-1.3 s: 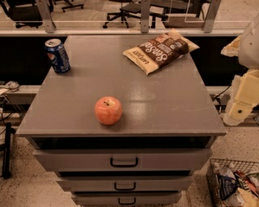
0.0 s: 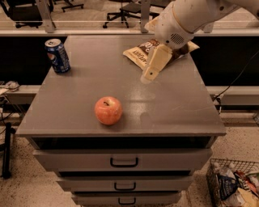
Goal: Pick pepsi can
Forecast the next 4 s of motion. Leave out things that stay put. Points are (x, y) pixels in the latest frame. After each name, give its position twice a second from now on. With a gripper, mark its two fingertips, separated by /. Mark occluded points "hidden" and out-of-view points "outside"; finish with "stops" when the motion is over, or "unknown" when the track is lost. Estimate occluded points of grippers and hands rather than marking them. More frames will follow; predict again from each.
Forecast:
robot gripper: (145, 80)/(146, 27) (141, 79)/(144, 27) (119, 74)/(127, 25) (90, 68)/(103, 25) (71, 68)/(86, 30) (62, 68)/(75, 37) (54, 61)/(64, 42) (51, 59)/(60, 44) (53, 54)/(61, 40)

